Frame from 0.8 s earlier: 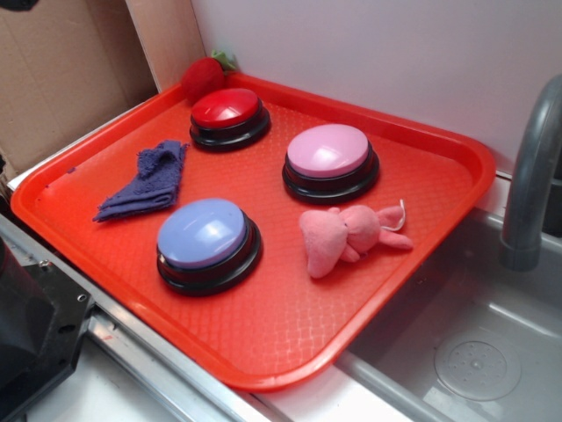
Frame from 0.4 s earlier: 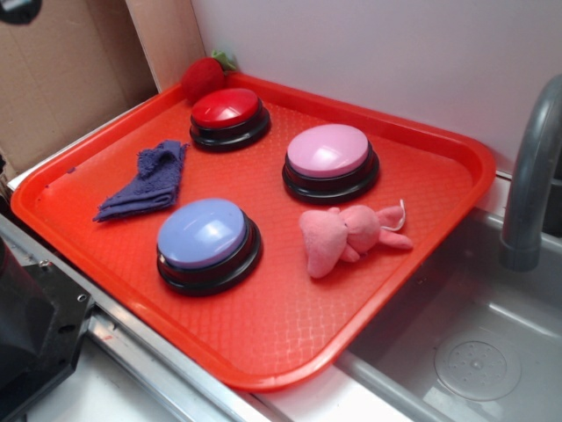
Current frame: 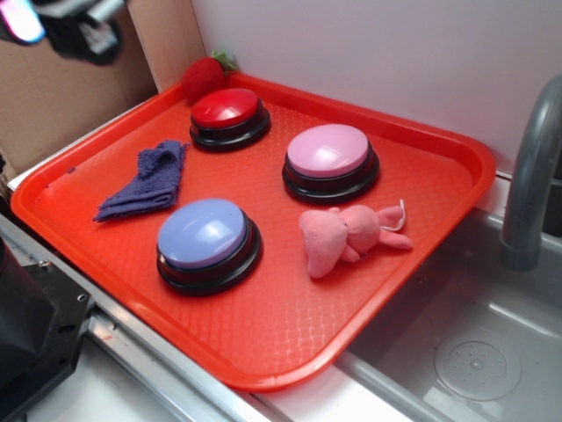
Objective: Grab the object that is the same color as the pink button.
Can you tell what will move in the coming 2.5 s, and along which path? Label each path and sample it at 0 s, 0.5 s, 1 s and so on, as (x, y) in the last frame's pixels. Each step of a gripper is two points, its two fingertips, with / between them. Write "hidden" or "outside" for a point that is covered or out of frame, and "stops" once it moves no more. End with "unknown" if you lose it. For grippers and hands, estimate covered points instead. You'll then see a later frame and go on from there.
pink plush bunny: (348, 236) (348, 236) (348, 236) (348, 234) (346, 233) (339, 223)
robot's right gripper: (32, 29)/(88, 42) (171, 106)/(234, 136) (265, 166)/(324, 201) (326, 207)/(383, 242) (342, 216)/(393, 245) (336, 202)/(372, 220)

